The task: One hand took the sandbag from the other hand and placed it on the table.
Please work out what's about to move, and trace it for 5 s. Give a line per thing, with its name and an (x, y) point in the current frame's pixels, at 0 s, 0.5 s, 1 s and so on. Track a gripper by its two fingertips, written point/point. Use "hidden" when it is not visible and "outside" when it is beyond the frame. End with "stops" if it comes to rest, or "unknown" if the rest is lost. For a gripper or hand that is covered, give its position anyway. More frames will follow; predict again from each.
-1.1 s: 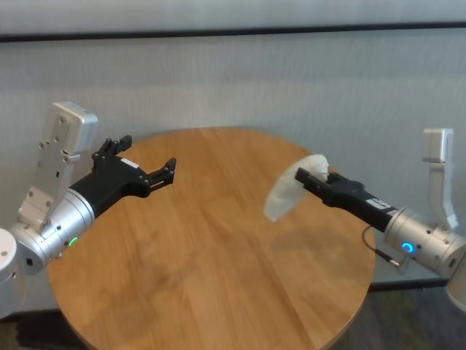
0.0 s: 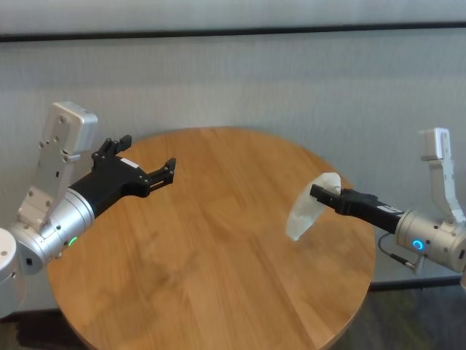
white sandbag: (312, 205) (305, 215) (301, 216) (301, 216) (303, 216) (304, 216) (304, 216) (315, 214) (315, 217) stops
robot's right gripper: (312, 185)/(327, 184) (306, 191)/(320, 191) (302, 193)/(315, 193) (301, 193)/(317, 193) (298, 193)/(320, 193) (298, 193)/(323, 193) (298, 186)/(323, 185) (292, 163)/(319, 158) (287, 154)/(314, 147) (287, 155)/(313, 148) (268, 162)/(295, 152)

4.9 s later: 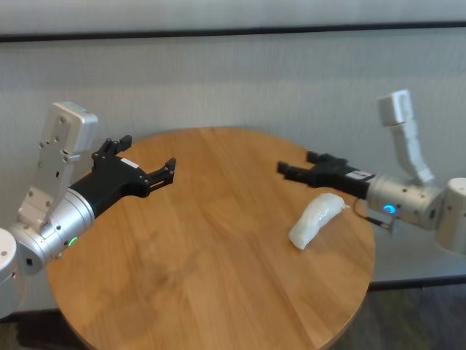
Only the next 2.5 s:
robot's right gripper: (274, 160)/(300, 151) (242, 166)/(269, 154) (219, 157)/(248, 142) (207, 144)/(239, 128) stops

